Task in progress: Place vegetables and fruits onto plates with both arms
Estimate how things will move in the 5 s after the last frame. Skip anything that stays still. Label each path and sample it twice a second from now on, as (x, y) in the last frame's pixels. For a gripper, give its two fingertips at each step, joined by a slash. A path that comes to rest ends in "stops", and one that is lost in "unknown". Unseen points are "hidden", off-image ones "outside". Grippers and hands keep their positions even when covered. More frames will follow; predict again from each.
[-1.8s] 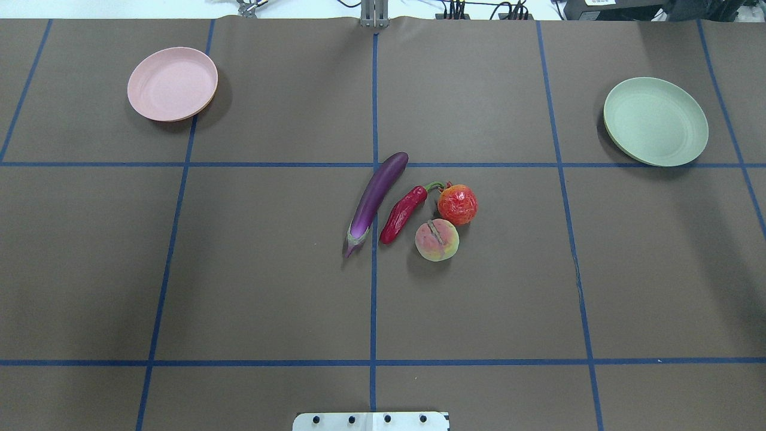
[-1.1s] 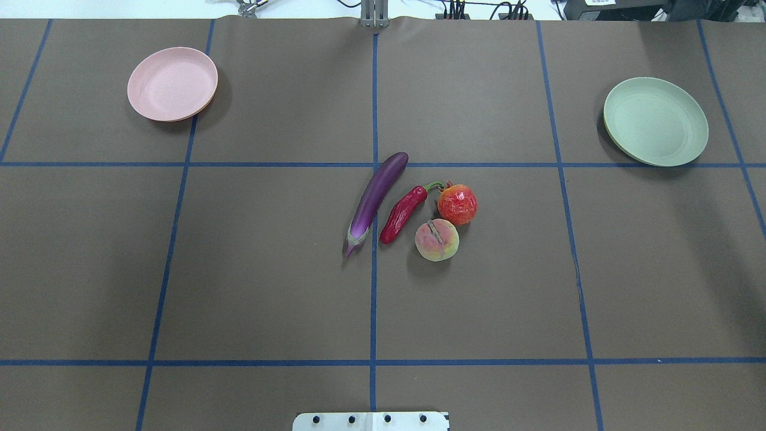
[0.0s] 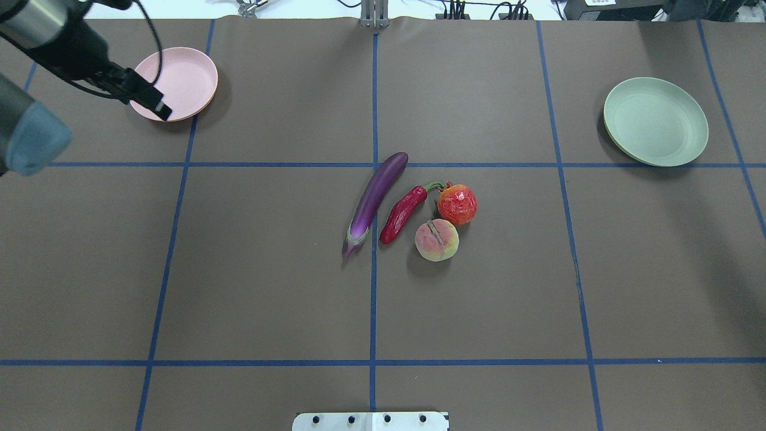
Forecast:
purple eggplant: (376, 201) (376, 201) (376, 201) (376, 201) (375, 201) (375, 201) (374, 200) (365, 170) (336, 137) (273, 112) (214, 91)
robot's left gripper: (129, 100)/(165, 115) (266, 110)/(308, 124) (332, 135)/(374, 143) (347, 157)/(387, 166) (354, 169)/(390, 178) (358, 180)/(391, 189) (365, 187)/(385, 192) (367, 175)/(383, 177) (332, 128)/(349, 129) (270, 98)/(286, 98) (197, 66)/(215, 63)
robot's right gripper: outside outside outside outside outside outside outside outside (740, 104)/outside (620, 117)/(668, 122) (509, 147)/(558, 151)

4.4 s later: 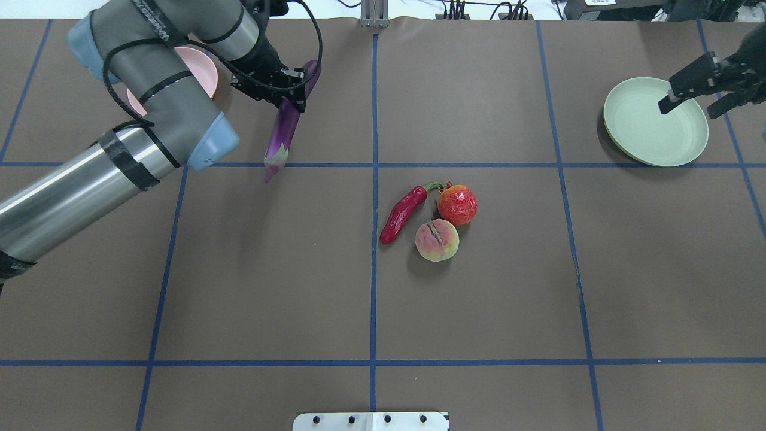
purple eggplant: (290, 117) (230, 97) (171, 77) (154, 73) (151, 74) (153, 78) stops
robot's left gripper: (285, 108)/(302, 108) (220, 74)/(237, 72) (158, 64)/(177, 61) (140, 70)/(158, 67) (137, 67)/(155, 64) (142, 72)/(159, 70) (128, 67)/(162, 64) (105, 45)/(150, 41) stops
robot's right gripper: (656, 111)/(702, 115) (535, 140)/(584, 144) (459, 157)/(504, 163) (442, 166)/(486, 171) (438, 168)/(482, 173) (438, 169)/(482, 173) (437, 170)/(481, 174) (430, 176)/(474, 180) (428, 185)/(472, 187) (432, 188)/(475, 190) (436, 191)/(477, 193)

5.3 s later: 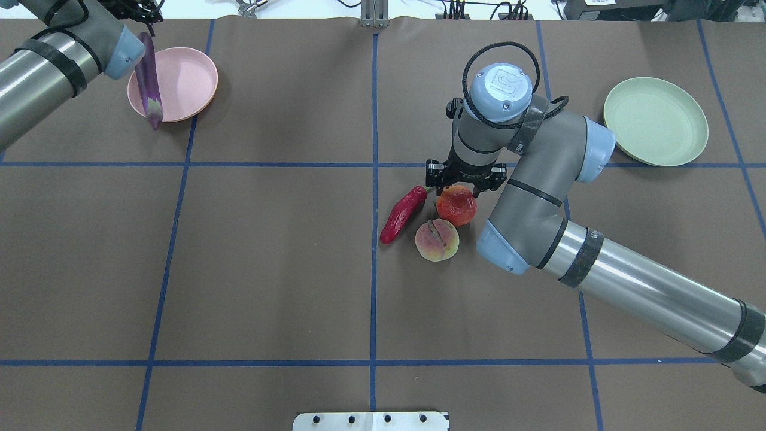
red pomegranate: (456, 205) (459, 192) (489, 163) (540, 122) (599, 100) (656, 112) (675, 124) (676, 125) (677, 127) (683, 131) (686, 129)
robot's left gripper: (106, 39)/(151, 35) (108, 37)/(154, 33) (135, 34)/(181, 28) (242, 75)/(286, 67) (323, 113)/(369, 107) (349, 136)/(395, 132) (361, 150)/(407, 148) (368, 164)/(414, 163) (386, 178)/(430, 179) (392, 186)/(431, 187) (392, 193)/(429, 194)
robot's right gripper: (439, 193)/(474, 194) (442, 186)/(471, 188) (461, 148)/(492, 151) (509, 106)/(540, 108) (583, 84)/(614, 81) (644, 105)/(674, 99) (661, 117)/(690, 111) (667, 116)/(701, 109) (671, 92)/(717, 85) (669, 77)/(713, 74) (668, 71)/(711, 72)

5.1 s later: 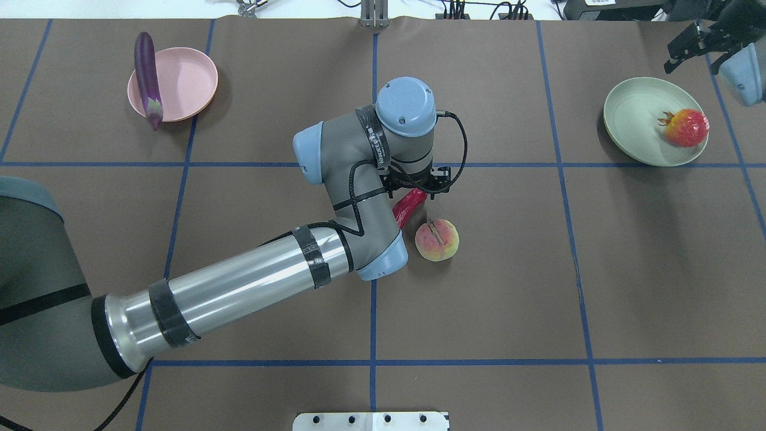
red chili pepper: (405, 212) (406, 211) (399, 190) (370, 151) (303, 98) (232, 67) (203, 64) (188, 59) (181, 65) stops
pink and yellow peach: (437, 239) (440, 240) (449, 240) stops
robot's left gripper: (392, 194)/(430, 195) (400, 198)/(422, 199) (401, 184)/(415, 184) (369, 134)/(382, 135) (293, 73)/(307, 73) (220, 51)/(234, 50) (198, 45)/(212, 45) (184, 41)/(198, 41) (178, 45)/(192, 46) stops
robot's right gripper: (668, 71)/(710, 72) (665, 69)/(708, 71) (660, 65)/(703, 68) (615, 72)/(658, 79) (533, 109)/(577, 119) (466, 153)/(510, 162) (434, 182)/(479, 189) (433, 199)/(477, 205) (433, 209)/(478, 215) (433, 220)/(477, 225) (433, 227)/(477, 232)

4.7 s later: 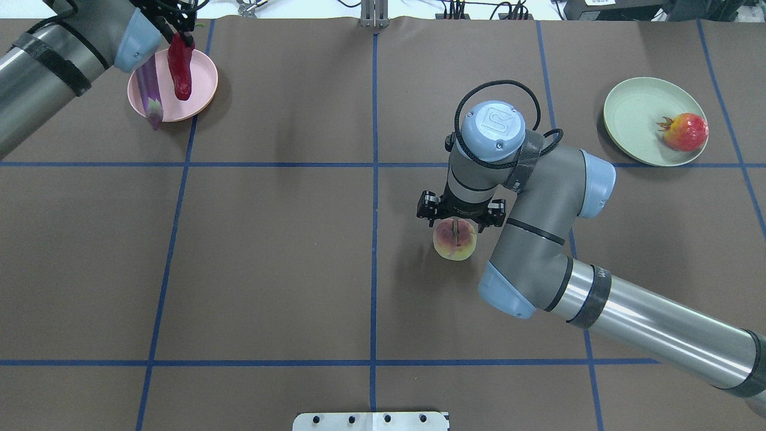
pink and yellow peach: (455, 239) (453, 239) (453, 230) (454, 220) (458, 208) (465, 194) (472, 180) (507, 148) (579, 104) (625, 103) (648, 107)
robot's left gripper: (176, 45)/(190, 45) (176, 44)/(190, 45) (175, 46)/(189, 46) (173, 50)/(187, 51) (165, 39)/(179, 39) (158, 32)/(171, 32) (163, 42)/(177, 43) (145, 35)/(187, 40) (151, 28)/(195, 31) (99, 56)/(145, 60) (66, 67)/(113, 74)
robot's right gripper: (433, 224)/(477, 229) (433, 227)/(475, 232) (429, 225)/(466, 231) (434, 208)/(472, 216) (439, 193)/(478, 202) (448, 179)/(488, 189) (454, 167)/(494, 177) (477, 136)/(517, 144) (558, 96)/(599, 94) (619, 99)/(659, 91) (631, 103)/(667, 95)

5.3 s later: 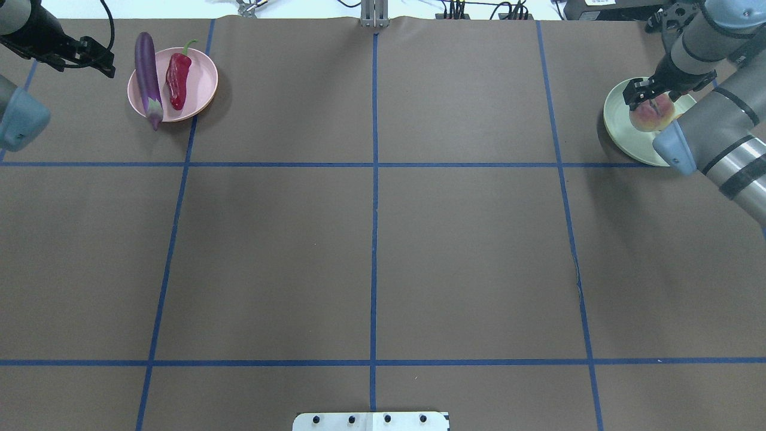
pink and yellow peach: (651, 111) (643, 112) (635, 103) (637, 104) (643, 110) stops
robot's left gripper: (65, 68)/(112, 75) (65, 68)/(111, 75) (34, 63)/(81, 73) outside outside outside outside outside outside outside outside
robot's right gripper: (633, 107)/(669, 100) (628, 106)/(669, 98) (641, 86)/(686, 80) (713, 101)/(763, 92) (757, 136)/outside outside outside outside outside outside outside

